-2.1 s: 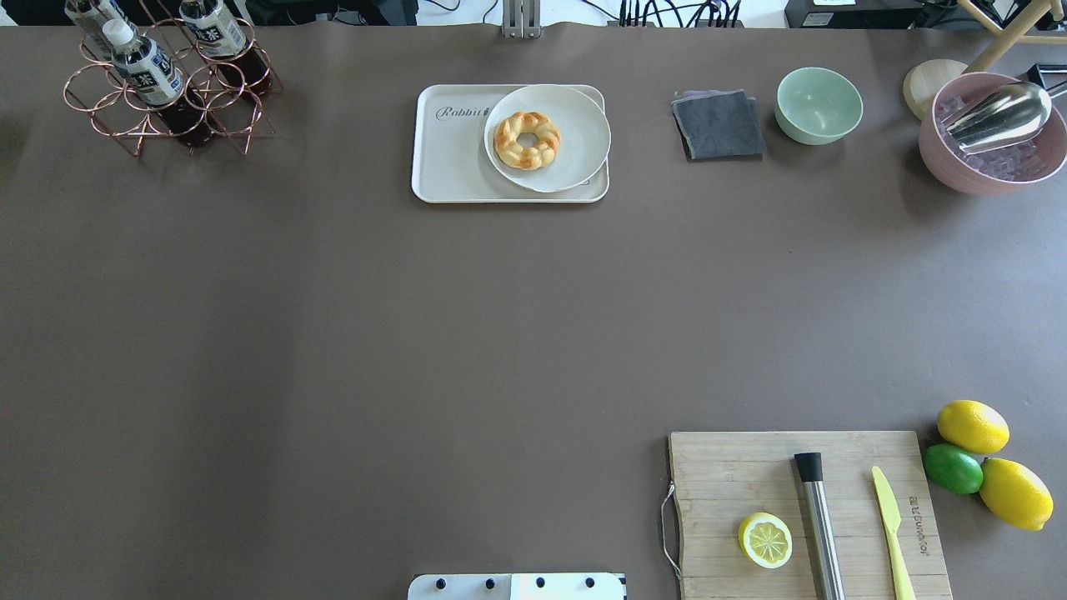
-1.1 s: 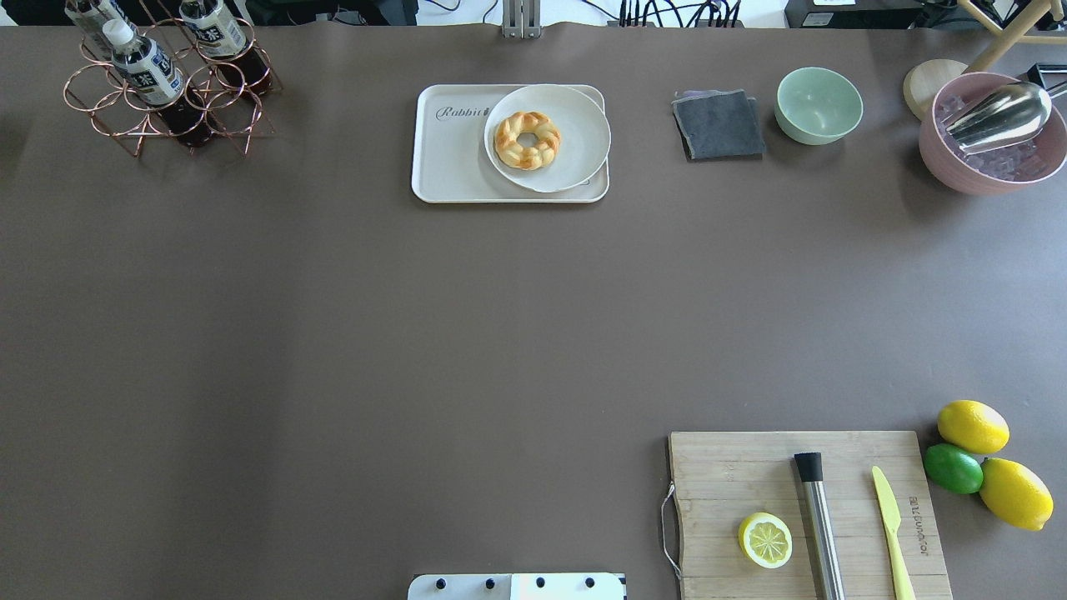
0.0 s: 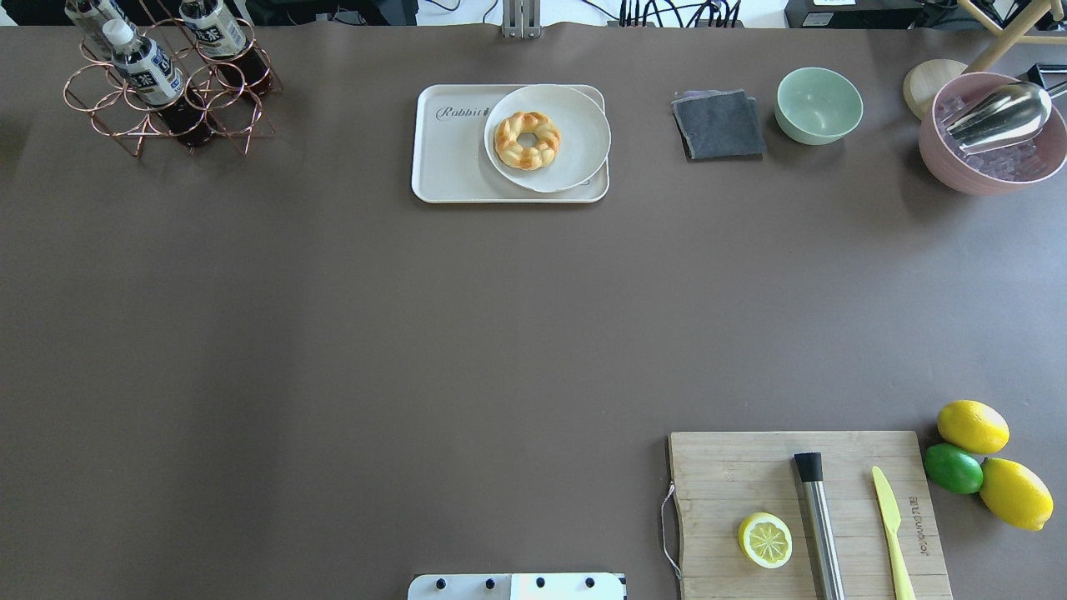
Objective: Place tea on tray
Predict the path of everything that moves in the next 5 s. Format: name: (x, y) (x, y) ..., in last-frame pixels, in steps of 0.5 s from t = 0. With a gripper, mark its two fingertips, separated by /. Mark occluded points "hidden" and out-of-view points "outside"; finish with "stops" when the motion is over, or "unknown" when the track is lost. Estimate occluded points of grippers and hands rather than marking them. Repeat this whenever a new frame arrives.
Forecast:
dark tea bottle with white cap: (162, 87) (162, 87) (162, 87) (162, 87) (162, 87) (162, 87) (162, 87) (162, 87) (162, 87) (162, 87) (152, 64)
robot's left gripper: outside outside outside outside outside/(12, 121) (35, 81)/(102, 88) (62, 51)/(128, 60) (84, 40)/(142, 49) (100, 32)/(144, 38) (111, 33)/(138, 37) (110, 16)/(134, 19)

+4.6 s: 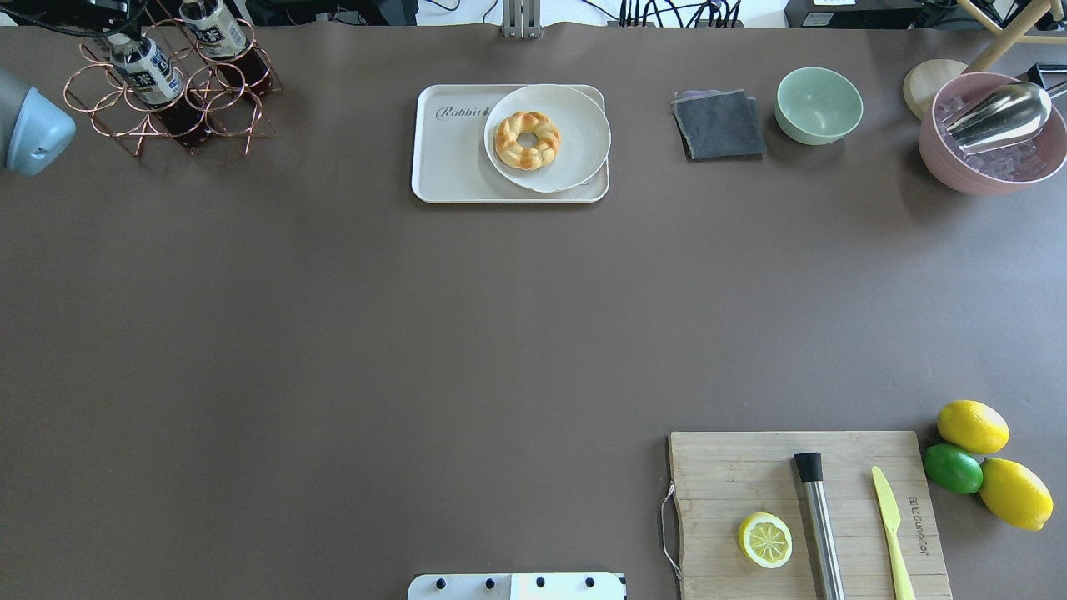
dark tea bottle with white cap: (162, 87) (148, 55) (139, 29) (165, 40) (320, 116) (446, 213) (501, 284) (501, 309) (507, 330) (511, 341) (505, 340)
robot's left gripper: (113, 34)/(137, 37) (100, 1)/(125, 4) outside outside (269, 47)/(299, 45) (423, 166)/(452, 167) (474, 245)/(502, 248) (473, 271)/(501, 275) (480, 291)/(509, 295) (482, 303)/(510, 306) (474, 307)/(502, 309)

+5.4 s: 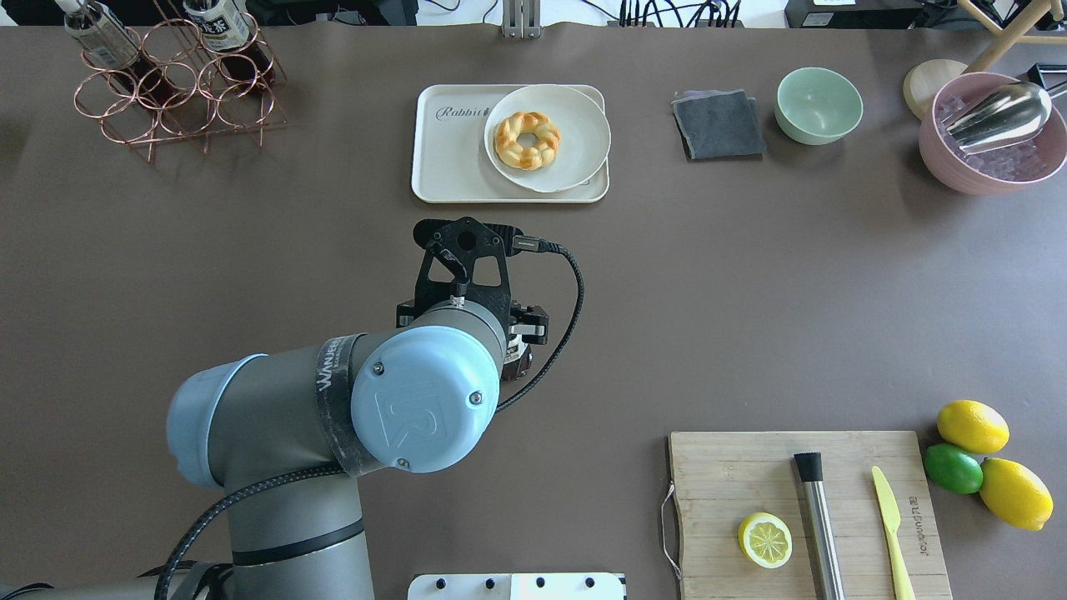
dark tea bottle with white cap: (505, 340) (505, 340) (505, 340) (505, 340) (505, 340) (505, 340) (505, 340) (505, 340) (506, 337) (504, 320) (502, 303)
robot's left gripper: (455, 309)/(509, 315) (438, 290)/(503, 294) (322, 214)/(393, 219) (129, 176)/(200, 193) outside/(61, 202) outside/(32, 217) outside outside outside outside outside
robot's right gripper: outside outside outside (851, 209)/(924, 214) (624, 308)/(710, 317) (487, 353)/(573, 357) (460, 319)/(534, 318) (467, 311)/(534, 308) (474, 316)/(524, 314) (490, 303)/(517, 301) (460, 220)/(488, 220)

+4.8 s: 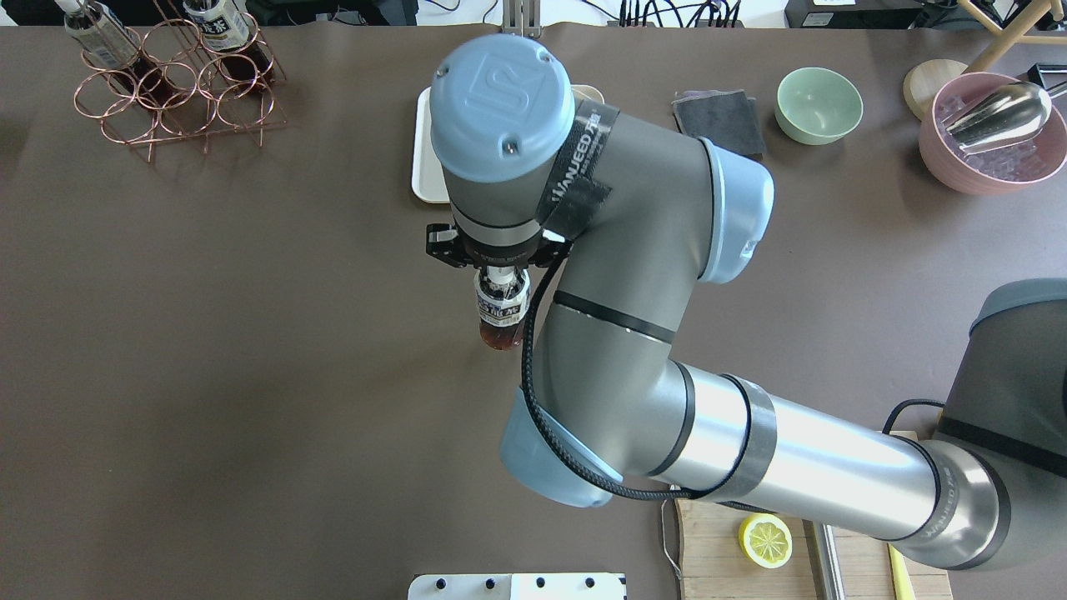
dark tea bottle with white cap: (502, 303) hidden hidden hidden (443, 108) stops
robot's right gripper: (484, 271)/(512, 271) (430, 156)/(457, 157) (413, 79)/(438, 80) (422, 66)/(445, 68) (408, 64)/(450, 68) (382, 65)/(457, 69) (543, 131)/(622, 128) (747, 167)/(821, 152) (981, 168)/(1048, 141) outside outside

